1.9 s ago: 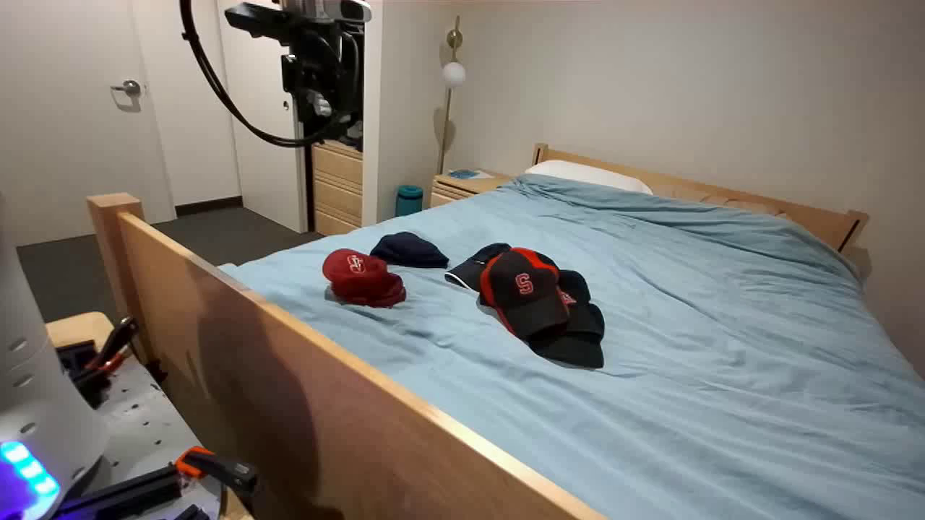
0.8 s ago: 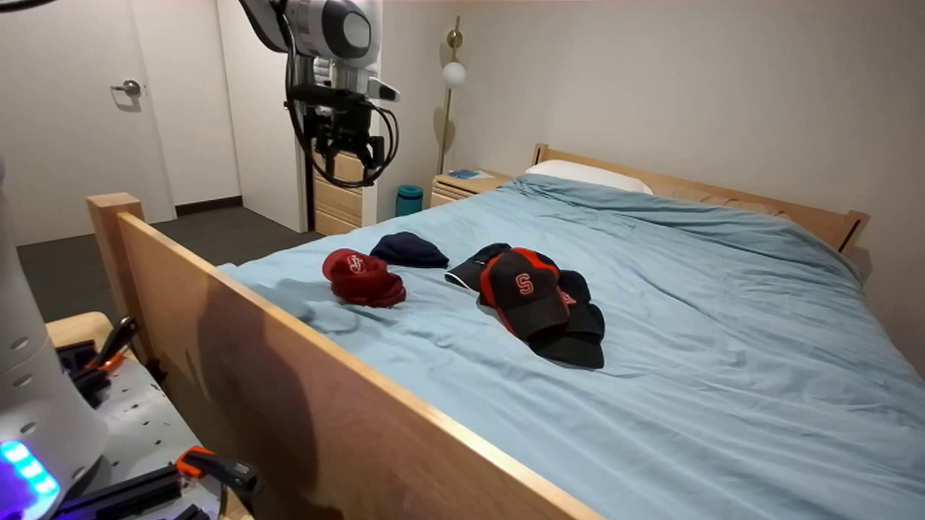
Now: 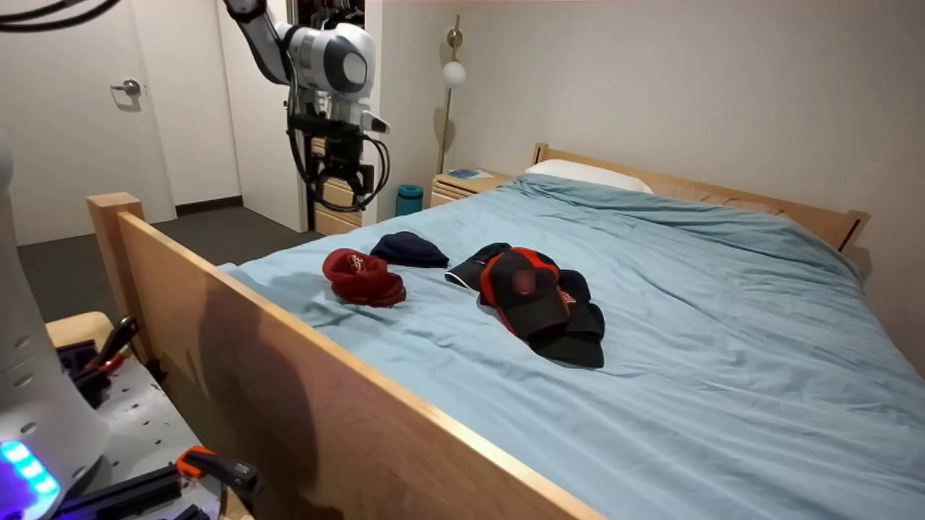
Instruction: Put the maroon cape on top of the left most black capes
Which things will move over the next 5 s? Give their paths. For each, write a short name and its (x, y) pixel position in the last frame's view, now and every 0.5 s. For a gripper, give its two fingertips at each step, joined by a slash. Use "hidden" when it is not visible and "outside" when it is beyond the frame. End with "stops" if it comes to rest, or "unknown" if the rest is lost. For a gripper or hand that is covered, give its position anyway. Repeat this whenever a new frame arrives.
maroon cap: (363, 279) (363, 279) (363, 279) (363, 279) (363, 279) (363, 281) (361, 281) (358, 276) (355, 267) (351, 247) (371, 228)
gripper: (354, 212)/(320, 203) (363, 234)/(331, 231) (361, 236)/(329, 234) (359, 241)/(331, 241) (360, 247)/(334, 247) (363, 255)/(338, 257) (360, 256)/(345, 257) (358, 253)/(349, 254) (360, 247)/(355, 248) (360, 216)/(357, 217) (376, 175)/(373, 177)

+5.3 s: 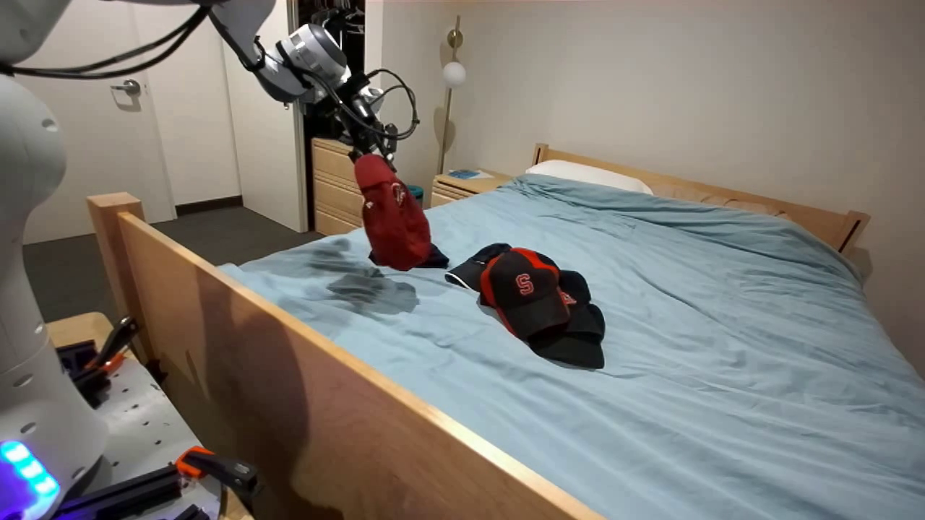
maroon cap: (393, 217) (439, 193) (478, 180) (492, 178) (489, 182) (482, 190) (480, 211) (490, 215) (497, 223) (500, 236) (506, 249)
gripper: (394, 171)/(392, 173) (446, 131)/(444, 133) (453, 135)/(451, 137) (469, 132)/(468, 134) (477, 142)/(475, 144) (462, 143)/(460, 146) (462, 176)/(461, 178) (465, 177)/(465, 179) (489, 171)/(489, 174) (487, 203)/(488, 205) (517, 235)/(517, 242)

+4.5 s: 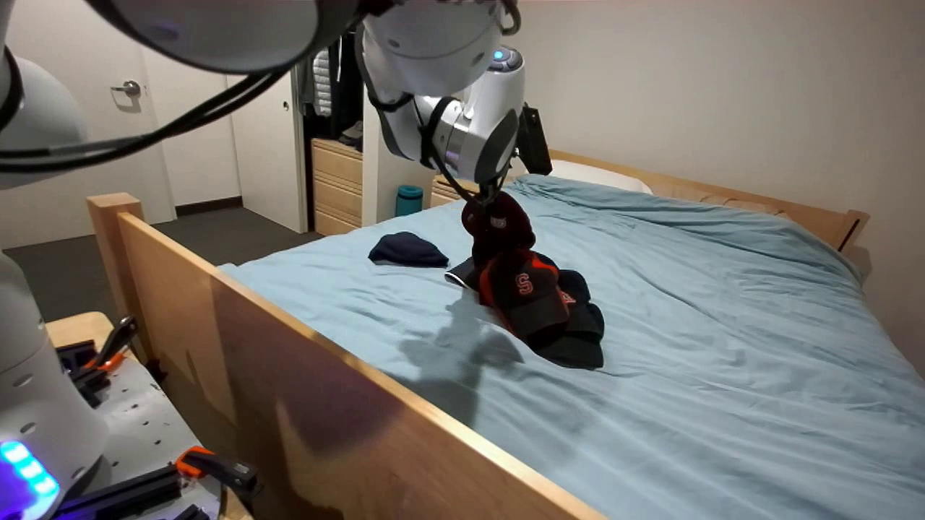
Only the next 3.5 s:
maroon cap: (500, 235) (505, 248) (511, 261) stops
gripper: (485, 200)/(486, 203) (514, 234)/(514, 240) (560, 211)/(552, 236) (525, 166)/(512, 199) (486, 140)/(476, 170) (443, 159)/(436, 184) (420, 173)/(418, 196) (394, 192)/(405, 214)

